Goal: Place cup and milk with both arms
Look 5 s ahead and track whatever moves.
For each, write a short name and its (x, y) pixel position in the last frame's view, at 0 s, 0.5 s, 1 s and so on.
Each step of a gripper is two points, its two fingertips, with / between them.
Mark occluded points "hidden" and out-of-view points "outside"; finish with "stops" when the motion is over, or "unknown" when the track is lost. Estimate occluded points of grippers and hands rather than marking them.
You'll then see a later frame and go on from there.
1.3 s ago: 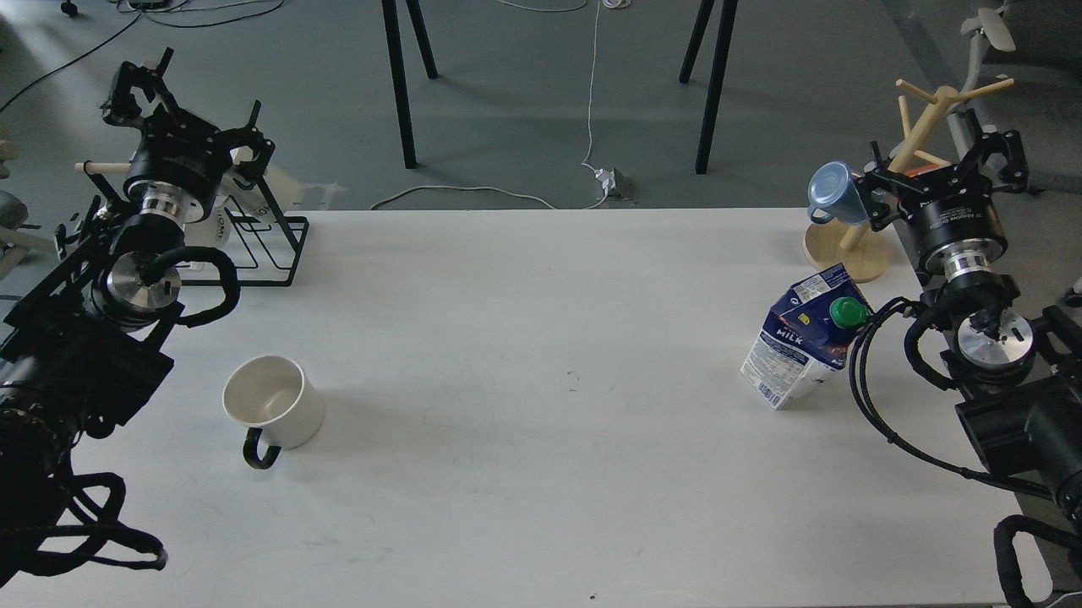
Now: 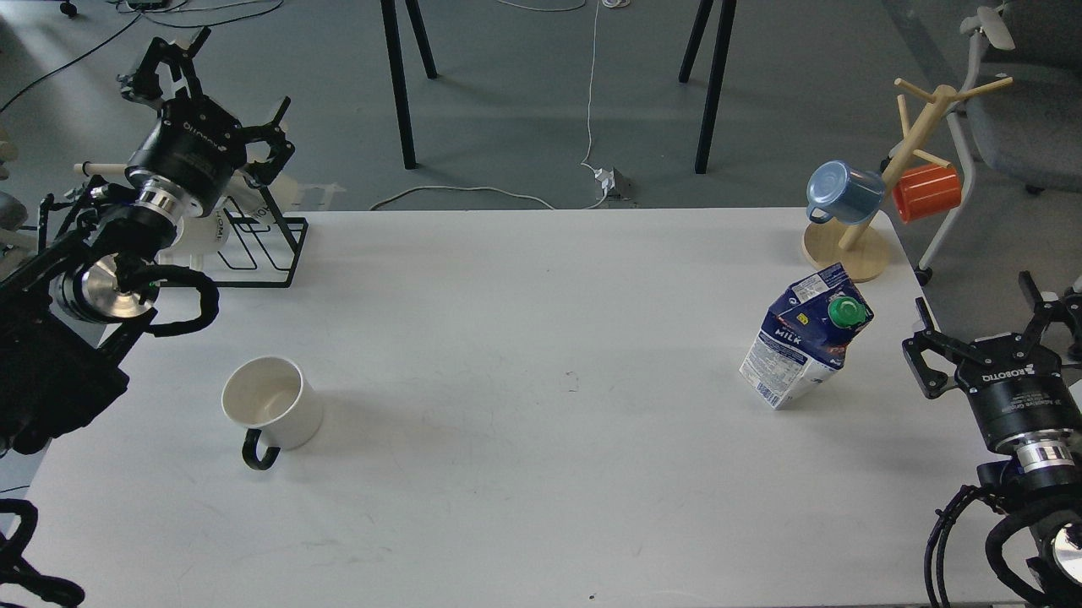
white cup with black handle: (272, 405) (272, 405) (272, 405) (286, 408) (388, 379) (523, 373) (581, 397) stops
robot's left gripper: (226, 50)/(293, 114) (271, 254)/(241, 290) (243, 362)/(196, 345) (233, 376)/(232, 375) (313, 334)/(313, 334) (525, 328)/(525, 328) (570, 360)/(564, 354) (572, 371)/(535, 336) (467, 127)/(434, 161) (236, 45)/(305, 110) (215, 61)/(286, 123)
robot's right gripper: (1015, 275)/(920, 298) (1014, 267)/(918, 286) (1011, 139)/(907, 168) (1024, 132)/(919, 162) (1036, 131)/(929, 161) (1025, 5)/(913, 46) (1000, 15)/(892, 55) (1003, 72)/(899, 107) (1035, 207)/(931, 233) (944, 365)/(859, 384) (892, 356)/(815, 377)

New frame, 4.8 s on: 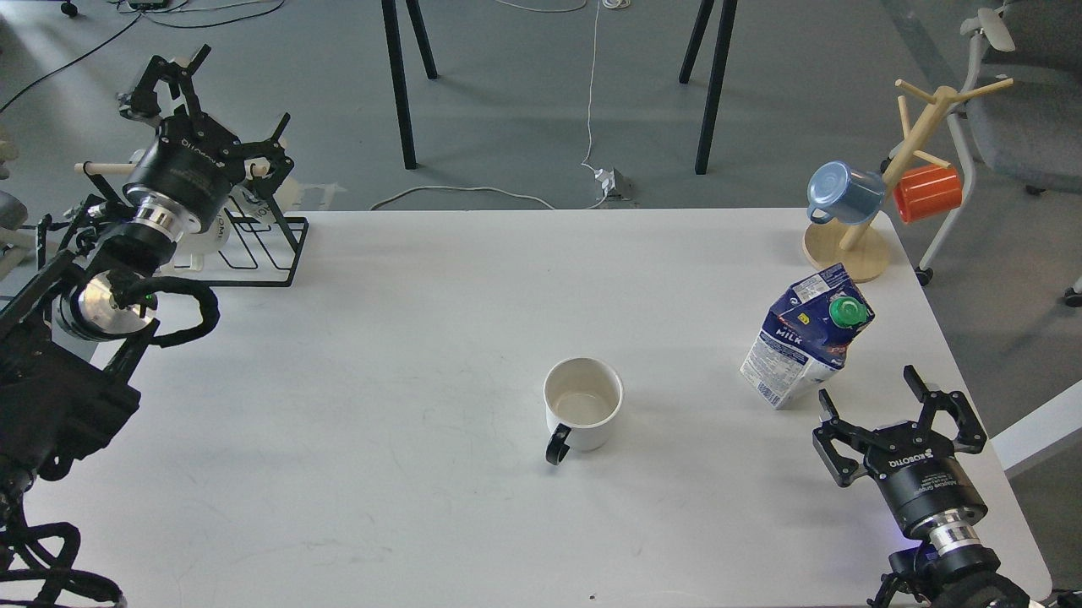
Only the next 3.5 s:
blue milk carton with green cap: (805, 338) (805, 338) (803, 338) (785, 343) (719, 359) (668, 372) stops
robot's left gripper: (219, 62)/(289, 123) (210, 59)/(281, 121) (187, 52)/(260, 115) (183, 52)/(256, 116) (181, 58)/(254, 121) (186, 67)/(257, 130) (188, 74)/(257, 136) (183, 80)/(253, 141)
robot's right gripper: (899, 370)/(821, 391) (883, 334)/(806, 353) (835, 324)/(778, 337) (800, 339)/(785, 342) (695, 347)/(679, 353) (680, 364)/(647, 376) (702, 370)/(642, 391) (708, 385)/(639, 408)

